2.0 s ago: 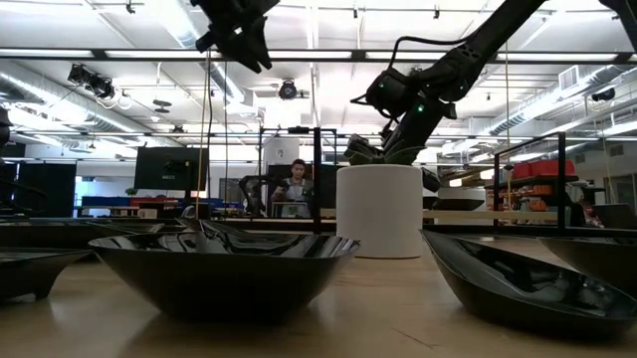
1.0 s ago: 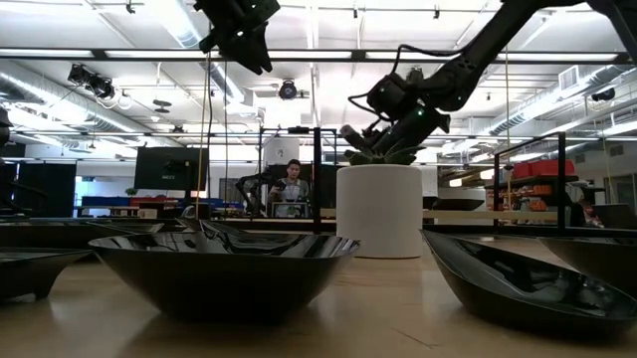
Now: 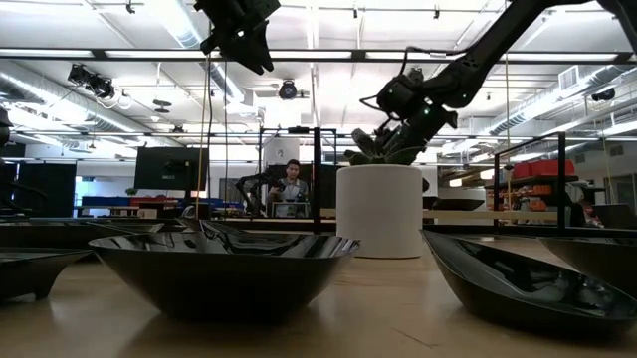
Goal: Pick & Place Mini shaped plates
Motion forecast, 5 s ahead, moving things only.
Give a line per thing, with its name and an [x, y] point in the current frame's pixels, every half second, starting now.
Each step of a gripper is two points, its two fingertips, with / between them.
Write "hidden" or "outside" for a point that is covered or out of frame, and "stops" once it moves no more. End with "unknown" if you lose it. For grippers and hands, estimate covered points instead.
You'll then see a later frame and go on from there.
black oval mini plate: [615, 266] [615, 266] [615, 266] [615, 266] [615, 266] [615, 266] [594, 197] [534, 146] [459, 152] [452, 184] [456, 191]
robot's left gripper: [263, 74]/[272, 70] [263, 74]/[272, 70] [252, 84]/[260, 80] [238, 69]/[243, 62] [225, 27]/[228, 17] [224, 23]/[226, 12] [226, 23]/[229, 13] [251, 34]/[257, 28] [260, 59]/[268, 56] [255, 73]/[264, 70] [254, 75]/[263, 72]
robot's right gripper: [362, 191]/[362, 192] [370, 155]/[370, 155] [385, 120]/[385, 120] [469, 99]/[470, 100] [605, 138]/[628, 160] outside outside [506, 112]/[506, 112] [441, 138]/[441, 138] [443, 177]/[443, 177] [442, 180]/[441, 180]

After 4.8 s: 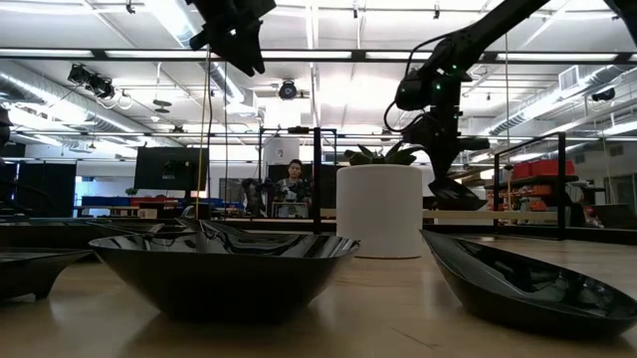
black oval mini plate: [454, 192] [460, 190] [466, 189] [471, 190] [474, 203] stops
small black dish: [197, 227] [197, 227] [197, 227] [197, 227] [197, 227] [197, 227] [197, 227] [197, 227] [197, 227] [204, 221] [220, 206]
robot's left gripper: [254, 75]/[263, 72] [254, 75]/[263, 72] [254, 75]/[263, 72] [255, 75]/[265, 72] [256, 76]/[265, 72] [256, 76]/[266, 72] [219, 100]/[228, 98] [168, 182]/[179, 177] [176, 213]/[192, 206] [177, 217]/[193, 212] [178, 231]/[189, 228]
robot's right gripper: [440, 180]/[439, 180] [447, 182]/[447, 182] [459, 179]/[459, 179] [463, 181]/[463, 181] [460, 181]/[457, 181] [438, 158]/[439, 158] [392, 145]/[393, 147] [368, 98]/[369, 99] [373, 91]/[373, 91] [381, 98]/[381, 99] [382, 101]/[382, 101]

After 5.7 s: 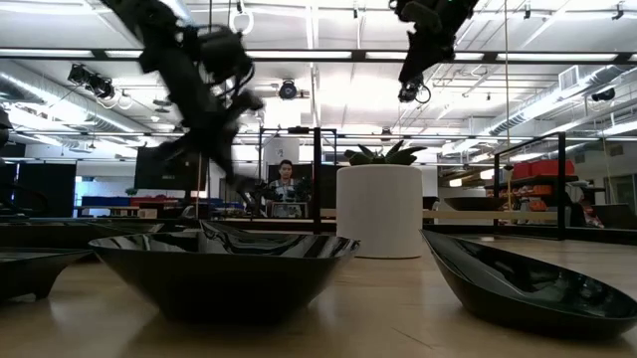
small black dish: [243, 185] [318, 81] [355, 76] [354, 79] [354, 79] [355, 80] [370, 115] [362, 157] hidden hidden hidden
robot's left gripper: [239, 175]/[239, 174] [312, 83]/[312, 83] [344, 79]/[344, 78] [343, 80]/[343, 80] [343, 80]/[343, 80] [343, 80]/[344, 79] [343, 78]/[352, 68] [291, 71]/[301, 62] stops
robot's right gripper: [401, 82]/[402, 82] [370, 23]/[372, 30] [358, 64]/[364, 73] [357, 70]/[360, 74] [351, 63]/[356, 72] [353, 75]/[354, 77] [370, 113]/[370, 113] [367, 153]/[367, 153] [363, 188]/[363, 188] [361, 192]/[365, 194] [349, 169]/[354, 175]

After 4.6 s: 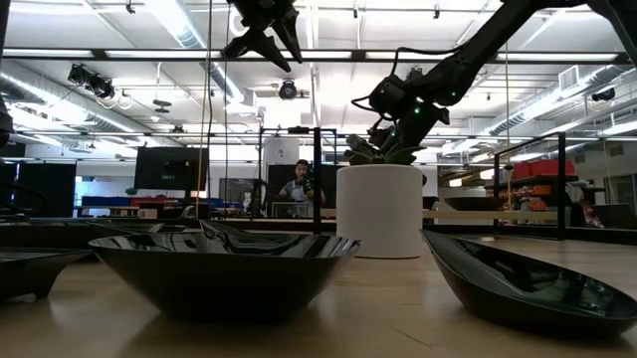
robot's left gripper: [290, 72]/[301, 63] [289, 72]/[300, 64] [289, 72]/[300, 63] [224, 104]/[234, 100] [139, 185]/[150, 180] [137, 228]/[150, 224] [158, 226]/[165, 224] [159, 225]/[164, 224] [160, 226]/[165, 224] [165, 225]/[170, 223] [155, 234]/[159, 232]
robot's right gripper: [360, 191]/[366, 194] [350, 178]/[353, 181] [356, 200]/[356, 200] [357, 144]/[357, 144] [375, 109]/[375, 109] [374, 104]/[374, 104] stops

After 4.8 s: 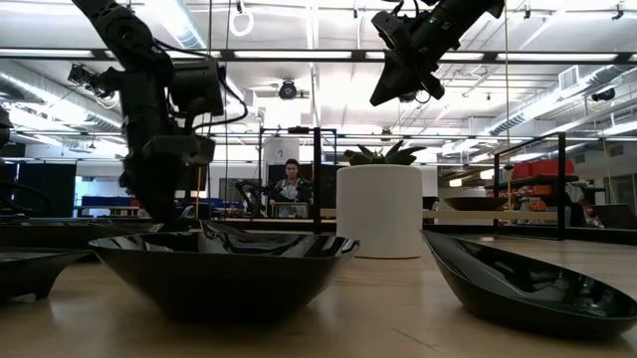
black angular mini plate: [225, 233] [225, 233] [199, 210] [305, 74] [334, 84] [352, 93] [358, 97] [380, 126] [410, 170] [418, 201] [419, 201]
robot's left gripper: [161, 231]/[165, 229] [156, 234]/[158, 233] [183, 190]/[183, 190] [289, 73]/[289, 73] [329, 96]/[329, 96] [337, 92]/[337, 92] [337, 92]/[338, 91] [335, 96]/[343, 83] [334, 98]/[344, 82] [332, 102]/[342, 88] [332, 103]/[341, 90]
robot's right gripper: [372, 103]/[373, 103] [372, 102]/[372, 103] [378, 74]/[379, 75] [384, 33]/[385, 41] [367, 60]/[371, 78] [357, 84]/[359, 94] [352, 88]/[353, 89] [384, 126]/[385, 126] [414, 166]/[414, 166] [422, 185]/[422, 186] [419, 185]/[422, 188]

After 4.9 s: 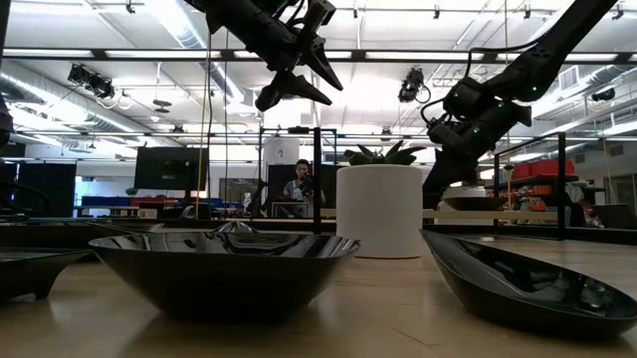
glossy round mini bowl: hidden hidden hidden hidden hidden hidden hidden hidden [65, 218] [99, 218] [149, 196]
robot's left gripper: [332, 103]/[341, 90] [332, 103]/[341, 90] [331, 104]/[341, 91] [332, 103]/[342, 90] [326, 109]/[336, 96] [233, 146]/[239, 138] [73, 167]/[80, 162] [6, 214]/[26, 213] [15, 242]/[35, 242] [75, 223]/[76, 223] [104, 200]/[105, 199]
robot's right gripper: [422, 189]/[424, 190] [414, 173]/[419, 179] [428, 193]/[428, 193] [420, 187]/[422, 188] [410, 168]/[411, 169] [398, 125]/[398, 125] [395, 115]/[395, 115] [393, 124]/[393, 124] stops

